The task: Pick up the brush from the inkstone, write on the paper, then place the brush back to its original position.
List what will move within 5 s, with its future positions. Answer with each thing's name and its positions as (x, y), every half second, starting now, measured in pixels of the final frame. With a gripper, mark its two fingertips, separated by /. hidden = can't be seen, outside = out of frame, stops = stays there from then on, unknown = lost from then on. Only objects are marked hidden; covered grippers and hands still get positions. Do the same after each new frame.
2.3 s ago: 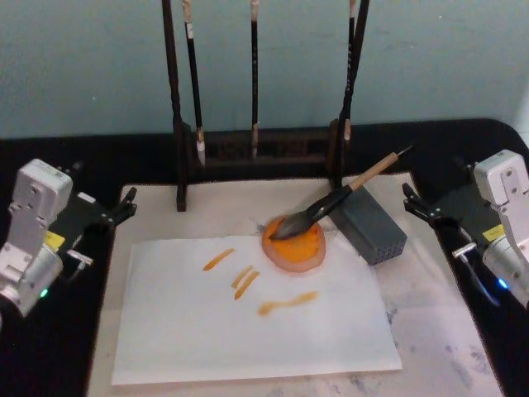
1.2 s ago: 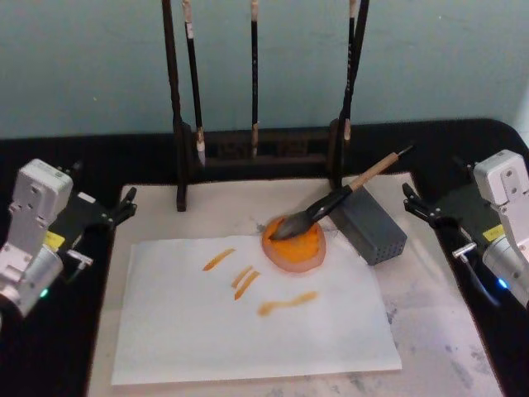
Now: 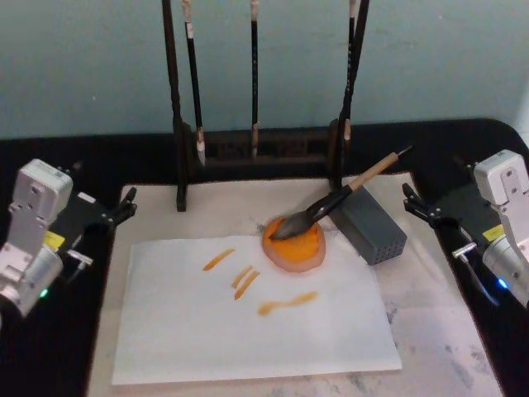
robot's right gripper: (406, 184)/(452, 157) (406, 184)/(452, 157) (402, 184)/(448, 161) (401, 175)/(443, 169) (399, 164)/(432, 174) (397, 159)/(425, 177) (388, 156)/(414, 179) (378, 150)/(403, 173) (374, 145)/(398, 168) (375, 145)/(399, 168) (377, 148)/(396, 165)

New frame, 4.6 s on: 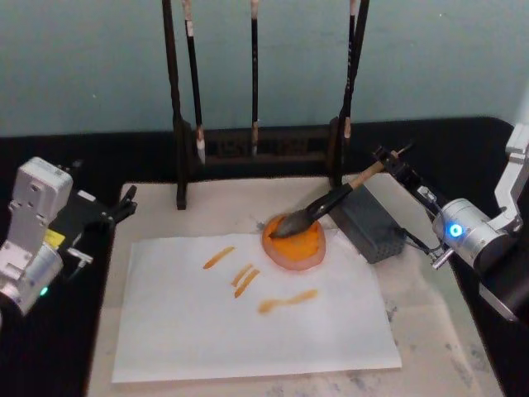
large calligraphy brush with wooden handle: (334, 198) (334, 198) (336, 196) (338, 193) (341, 190) (345, 171) (336, 164) (314, 164) (280, 181) (256, 193) (245, 201)
robot's right gripper: (375, 145)/(399, 168) (378, 149)/(395, 164) (385, 155)/(390, 160) (385, 155)/(390, 160) (387, 141)/(391, 145) (381, 112)/(388, 114) (359, 104)/(367, 103) (329, 105)/(337, 102) (289, 120)/(297, 117) (261, 141)/(269, 137) (247, 150)/(255, 145)

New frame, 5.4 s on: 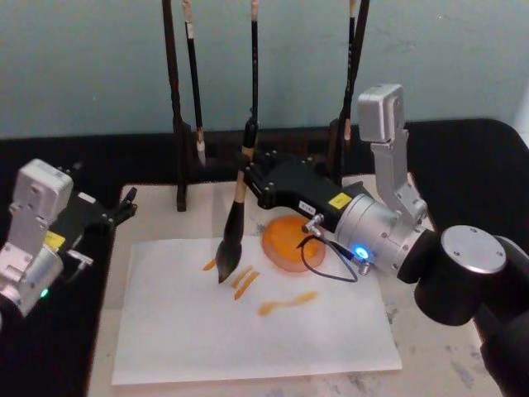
large calligraphy brush with wooden handle: (236, 208) (237, 210) (244, 207) (255, 201) (262, 193) (265, 178) (287, 163) (321, 161) (340, 164) (345, 168) (345, 177)
robot's right gripper: (238, 151)/(247, 146) (238, 157)/(246, 152) (246, 154)/(254, 149) (258, 147)/(266, 142) (266, 143)/(275, 137) (265, 126)/(274, 121) (302, 102)/(311, 98) (356, 102)/(364, 102) (384, 108)/(390, 111) (393, 119)/(398, 123) (392, 129)/(396, 134)

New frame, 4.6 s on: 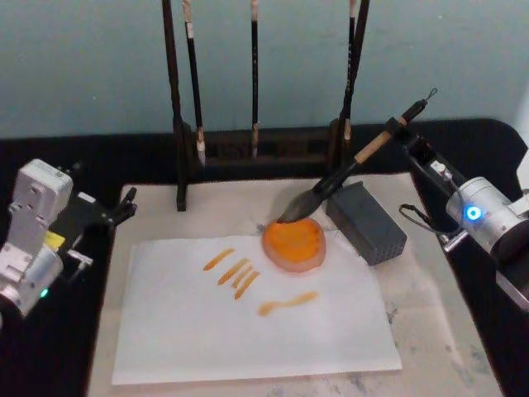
large calligraphy brush with wooden handle: (345, 169) (345, 179) (344, 182) (341, 185) (340, 187) (337, 193) (335, 198) stops
robot's right gripper: (394, 121)/(398, 125) (392, 132)/(396, 137) (391, 139)/(395, 144) (388, 142)/(392, 147) (386, 144)/(390, 149) (384, 149)/(387, 154) (384, 152)/(388, 157) (386, 153)/(390, 159) (384, 152)/(390, 159) (379, 144)/(393, 165) (378, 143)/(397, 170)

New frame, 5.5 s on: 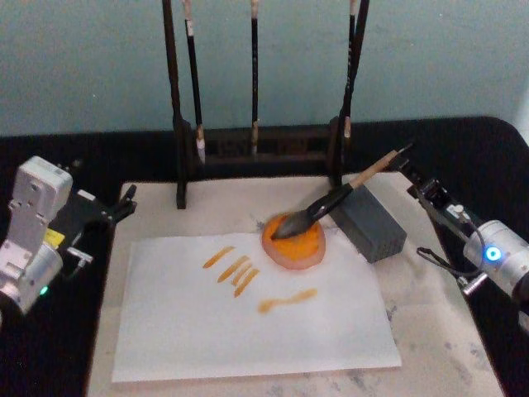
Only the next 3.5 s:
robot's right gripper: (397, 159)/(416, 186) (392, 149)/(431, 160) (368, 159)/(419, 153) (368, 173)/(418, 165) stops

